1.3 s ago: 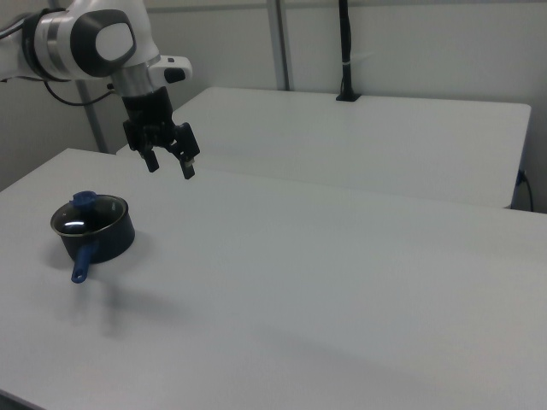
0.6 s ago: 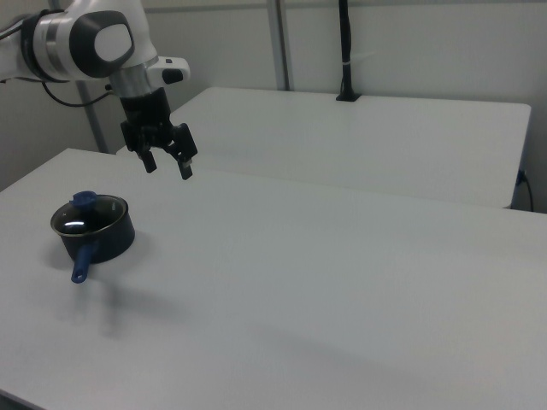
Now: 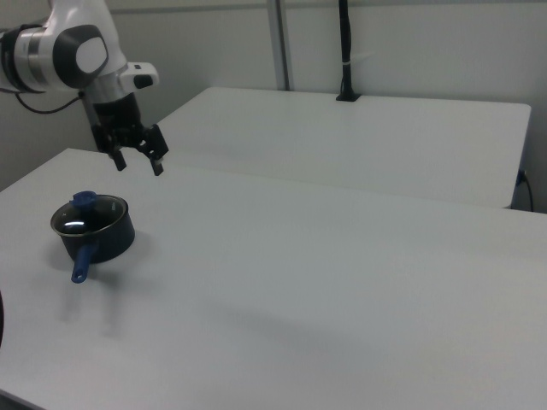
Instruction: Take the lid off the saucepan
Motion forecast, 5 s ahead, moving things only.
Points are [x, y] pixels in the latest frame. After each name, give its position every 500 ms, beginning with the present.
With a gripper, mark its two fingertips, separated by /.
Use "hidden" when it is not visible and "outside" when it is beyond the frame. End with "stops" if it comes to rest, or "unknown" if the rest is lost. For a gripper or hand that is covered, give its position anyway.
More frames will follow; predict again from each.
glass lid with blue knob: [89, 214] [89, 214] [89, 214] [89, 214] [88, 212] [87, 210] [86, 209] [119, 219] [156, 231] [193, 243] [194, 252]
gripper: [159, 174]/[125, 169] [121, 179]/[85, 176] [107, 187]/[72, 185] [100, 192]/[64, 191] [102, 200]/[69, 199] [99, 201]/[74, 200] [96, 195]/[73, 195] [99, 190]/[77, 190] [161, 180]/[139, 178] [206, 224]/[184, 222] [201, 247]/[178, 244]

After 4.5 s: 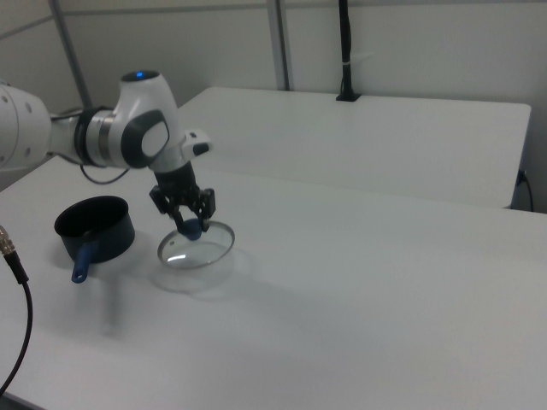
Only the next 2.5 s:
glass lid with blue knob: [196, 243] [194, 253] [193, 262] [193, 265] stops
gripper: [206, 228]/[184, 226] [201, 247]/[178, 244] [201, 250]/[180, 247] [210, 240]/[177, 236] [202, 197]/[167, 194] [191, 186]/[157, 182]

